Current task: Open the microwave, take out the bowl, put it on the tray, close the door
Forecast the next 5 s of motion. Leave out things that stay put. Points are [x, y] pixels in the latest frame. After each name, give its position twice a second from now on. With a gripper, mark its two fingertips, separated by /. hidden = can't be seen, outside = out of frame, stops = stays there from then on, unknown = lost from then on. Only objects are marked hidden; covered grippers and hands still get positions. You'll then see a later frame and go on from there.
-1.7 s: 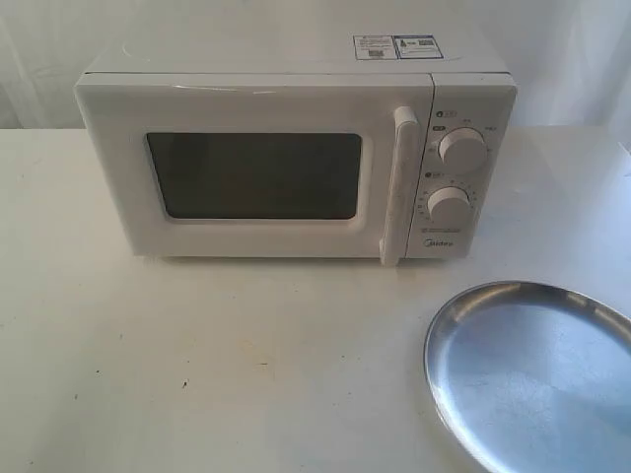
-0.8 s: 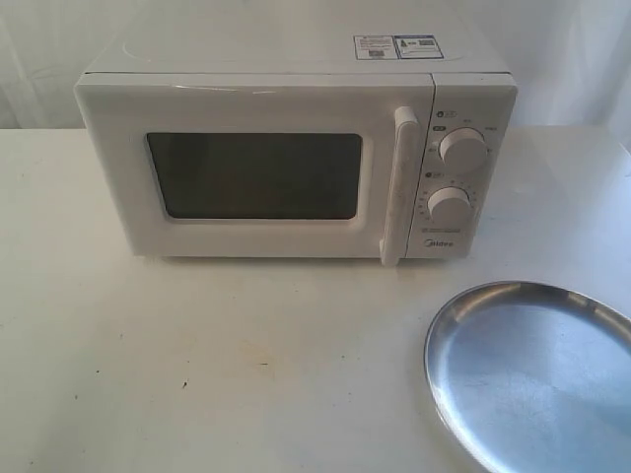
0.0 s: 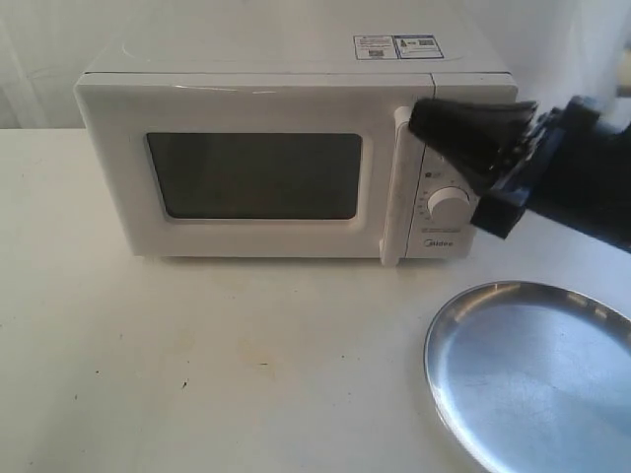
white microwave door: [256, 167] [256, 167] [256, 167] [256, 167] [255, 167] [254, 167] [254, 167] [254, 167] [254, 167] [251, 176] [241, 198]
black robot gripper: [410, 124]/[416, 108] [433, 172]/[436, 160] [422, 198]/[433, 182] [389, 209]/[416, 182] [389, 208]/[413, 183] [389, 207]/[410, 184] [385, 193]/[408, 176] [384, 186]/[406, 174] [390, 187]/[407, 175] [388, 202]/[401, 190] [371, 237]/[380, 226]

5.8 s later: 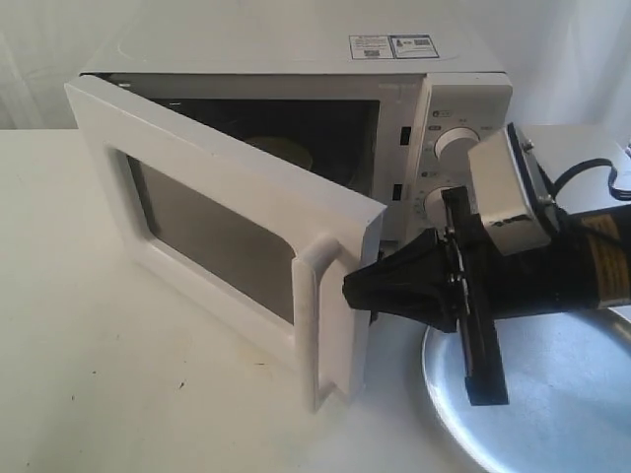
white microwave door: [227, 235] [213, 242] [191, 259] [169, 275] [133, 288] [121, 290] [131, 289] stops
cream bowl: [262, 172] [262, 172] [262, 172] [262, 172] [262, 172] [262, 172] [262, 172] [291, 158] [418, 232] [519, 292] hidden
black robot gripper: [345, 295]/[346, 283] [395, 234]/[398, 226] [333, 249]/[335, 241] [271, 265]/[272, 256] [305, 193]/[311, 179] [248, 222]/[301, 172] [258, 199]/[314, 148] [276, 187]/[309, 164] [398, 242]/[423, 220] [501, 304]/[521, 282] [520, 370]/[542, 347]

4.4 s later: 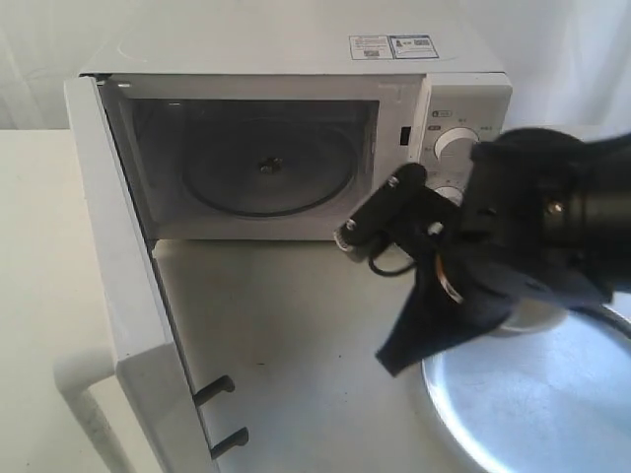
white microwave door: [131, 289] [131, 289] [131, 289] [131, 289] [131, 289] [131, 289] [199, 224] [249, 184] [250, 177] [252, 167] [252, 167]
cream bowl: [519, 292] hidden hidden [543, 362] stops
black robot gripper: [495, 286]/[515, 264] [519, 365]/[541, 342] [511, 381]/[542, 357] [451, 366]/[530, 326] [218, 226]/[232, 115] [56, 235]/[83, 155] [162, 201]/[188, 163] [274, 180]/[291, 165] [307, 171]/[320, 160] [300, 113]/[314, 101] [286, 44]/[301, 25]

